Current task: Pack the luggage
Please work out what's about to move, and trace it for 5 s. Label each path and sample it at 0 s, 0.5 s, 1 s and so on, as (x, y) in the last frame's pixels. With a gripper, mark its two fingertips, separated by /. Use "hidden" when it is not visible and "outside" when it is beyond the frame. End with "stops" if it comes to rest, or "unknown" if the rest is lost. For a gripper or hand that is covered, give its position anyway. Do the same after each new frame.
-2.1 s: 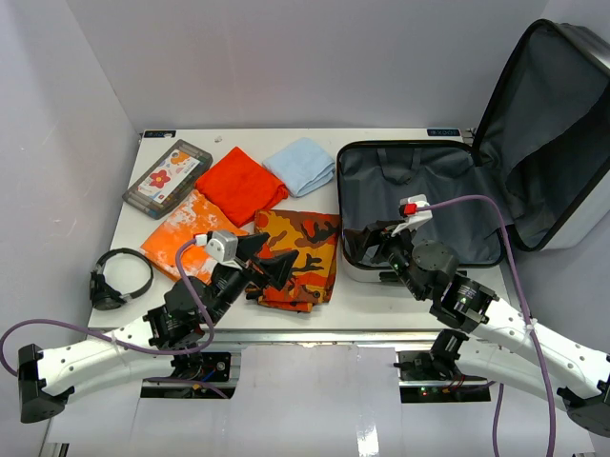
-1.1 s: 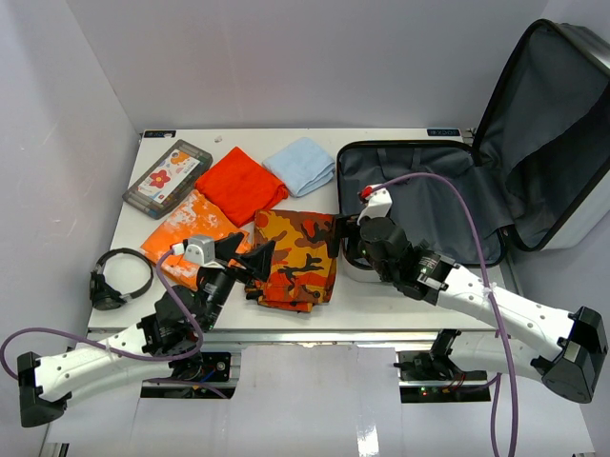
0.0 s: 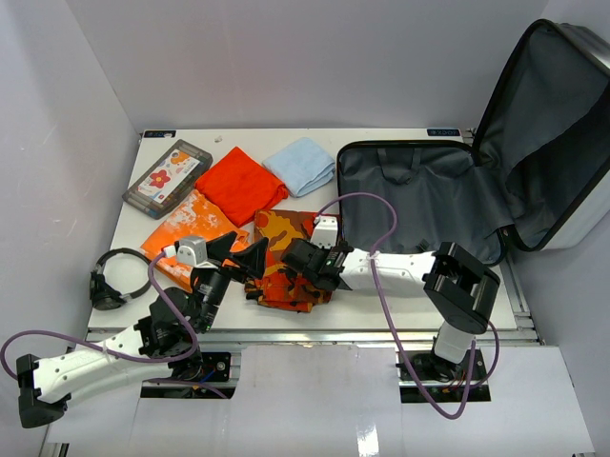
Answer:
orange camouflage garment: (295, 260) (295, 260) (293, 266) (293, 279) (293, 286) stops
robot's left gripper: (237, 231)/(267, 237) (236, 233)/(266, 237) (239, 240)/(270, 240) (238, 266)/(268, 265) (235, 270)/(263, 266) (240, 277)/(266, 273) (253, 266)/(277, 264) (263, 264)/(269, 263) stops
robot's right gripper: (299, 265)/(330, 267) (297, 269)/(328, 272) (301, 278)/(326, 279) (306, 300)/(330, 298) (302, 310)/(333, 302) (317, 303)/(349, 294) (332, 303)/(361, 294) (330, 304)/(360, 299) (327, 302)/(358, 303) (314, 299)/(344, 300) (308, 298)/(337, 300)

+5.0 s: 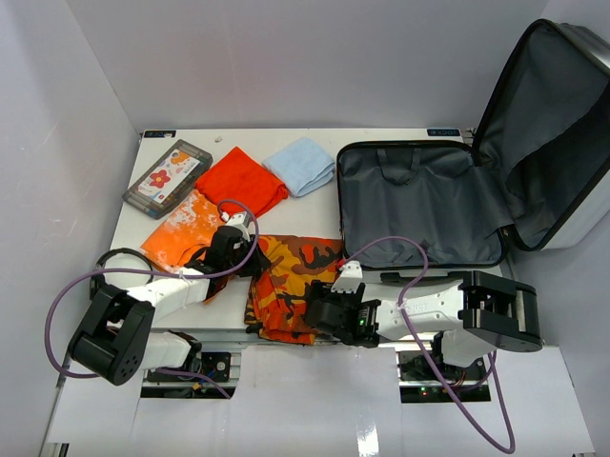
orange camouflage garment: (293, 288) (292, 287) (291, 286) (287, 277) (295, 245) (333, 198) (376, 193) (391, 193) (392, 197) (394, 204) (396, 205)
robot's left gripper: (263, 264)/(269, 263) (263, 264)/(269, 263) (263, 264)/(269, 263) (260, 258)/(267, 257) (266, 224)/(273, 224) (317, 164)/(324, 164) (360, 169)/(366, 169) (361, 177)/(367, 177) (358, 175)/(373, 178) (345, 175)/(362, 178) (309, 189)/(328, 192)
robot's right gripper: (308, 298)/(337, 300) (316, 297)/(326, 297) (316, 294)/(320, 293) (307, 281)/(311, 280) (302, 251)/(306, 250) (370, 187)/(374, 188) (417, 181)/(421, 182) (417, 194)/(420, 195) (422, 200)/(426, 201) (419, 204)/(441, 211) (411, 197)/(421, 199)

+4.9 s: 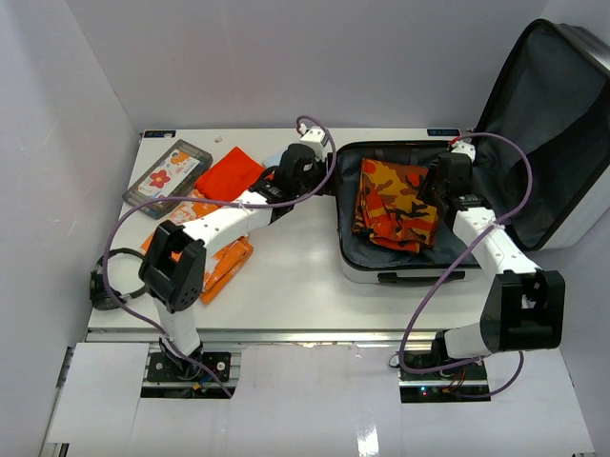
orange and white tie-dye garment: (195, 244) (195, 244) (195, 244) (204, 250) (214, 258) (219, 261) (220, 262) (220, 262) (220, 262) (245, 267) (274, 266)
folded red cloth: (241, 187) (241, 187) (241, 187) (243, 188) (244, 189) (244, 189) (244, 189) (244, 189) (244, 189) (259, 189) (270, 189)
folded light blue cloth: (300, 167) (300, 167) (300, 167) (301, 166) (302, 166) (302, 166) (302, 166) (302, 166) (302, 166) (307, 157) (309, 151)
robot's left gripper: (322, 177)/(341, 180) (272, 205)/(293, 204) (214, 228)/(229, 218) (219, 253)/(221, 251) (241, 267)/(242, 266) (228, 244)/(253, 228) (182, 234)/(206, 211) (171, 234)/(197, 213) (184, 233)/(211, 214) (211, 243)/(236, 227) (218, 272)/(241, 255)
robot's right gripper: (422, 191)/(432, 194) (405, 213)/(414, 216) (378, 202)/(389, 202) (376, 223)/(391, 222) (371, 225)/(392, 223) (306, 229)/(334, 217) (252, 238)/(274, 224) (246, 252)/(266, 238) (244, 257)/(256, 247) (272, 263)/(280, 259) (303, 269)/(312, 266)

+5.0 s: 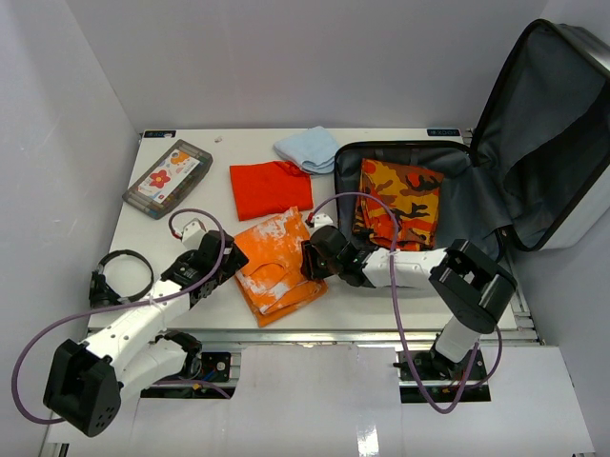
orange and white tie-dye garment: (275, 266) (279, 267) (282, 268) (284, 267) (282, 268) (279, 271) (284, 266) (303, 226) (361, 183) (393, 196) (405, 202)
robot's left gripper: (218, 274)/(241, 256) (226, 274)/(250, 257) (230, 267)/(250, 252) (245, 252)/(245, 252) (242, 254)/(243, 253) (243, 252)/(244, 252) (249, 245)/(250, 245) (261, 192)/(262, 192) (342, 141)/(343, 141) (376, 162)/(377, 162) (373, 174)/(378, 174)
robot's right gripper: (304, 269)/(313, 266) (309, 272)/(318, 269) (308, 272)/(317, 270) (308, 273)/(317, 270) (307, 273)/(316, 270) (306, 279)/(315, 275) (310, 275)/(319, 270) (318, 231)/(329, 227) (398, 183)/(409, 183) (435, 199)/(444, 202) (432, 208)/(442, 211)

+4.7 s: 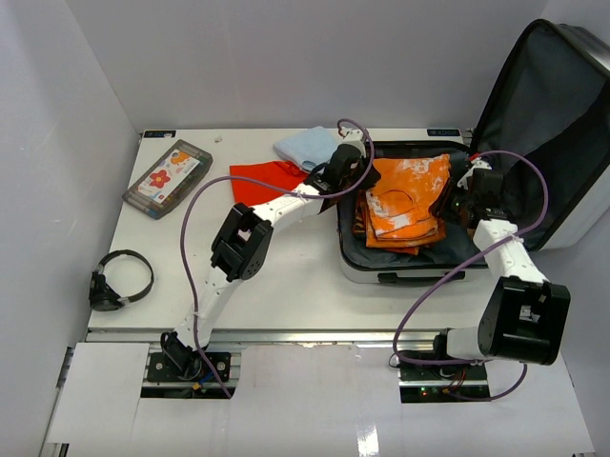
folded red cloth: (271, 189) (271, 189) (271, 189) (271, 189) (271, 189) (271, 189) (266, 195) (257, 211) (247, 232) stops
robot's left gripper: (375, 174)/(376, 174) (366, 170)/(383, 173) (368, 163)/(384, 169) (384, 170)/(384, 170) (374, 181)/(374, 181) (297, 122)/(306, 122) (262, 189)/(263, 189) (241, 215)/(242, 215) (224, 242)/(233, 236) (223, 233)/(232, 226) (227, 243)/(235, 235)
robot's right gripper: (432, 207)/(442, 210) (433, 204)/(450, 211) (451, 196)/(455, 198) (444, 226)/(444, 226) (445, 219)/(445, 219) (427, 198)/(427, 198) (404, 202)/(406, 202) (382, 208)/(388, 208) (301, 221)/(307, 218) (266, 201)/(267, 200) (266, 196)/(266, 196)

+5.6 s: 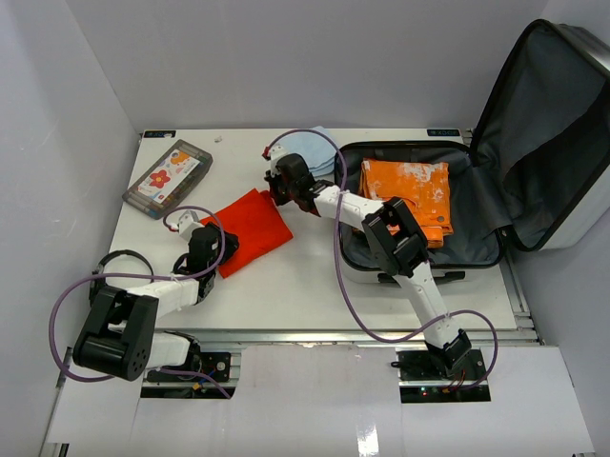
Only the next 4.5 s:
folded red cloth: (247, 232) (247, 231) (251, 226) (255, 221) stops
robot's left gripper: (226, 244)/(235, 236) (226, 244)/(235, 235) (227, 239)/(236, 231) (249, 229)/(260, 224) (245, 238)/(255, 230) (209, 221)/(226, 208) (208, 233)/(223, 220) (210, 230)/(225, 218) (217, 230)/(219, 228) (221, 229)/(221, 229)
robot's right gripper: (271, 193)/(271, 193) (252, 194)/(252, 194) (270, 193)/(270, 193) (269, 198)/(269, 198) (267, 231)/(267, 231) (265, 212)/(280, 205) (277, 205)/(296, 198) (275, 210)/(293, 202) (278, 209)/(289, 204) (284, 210)/(284, 210)

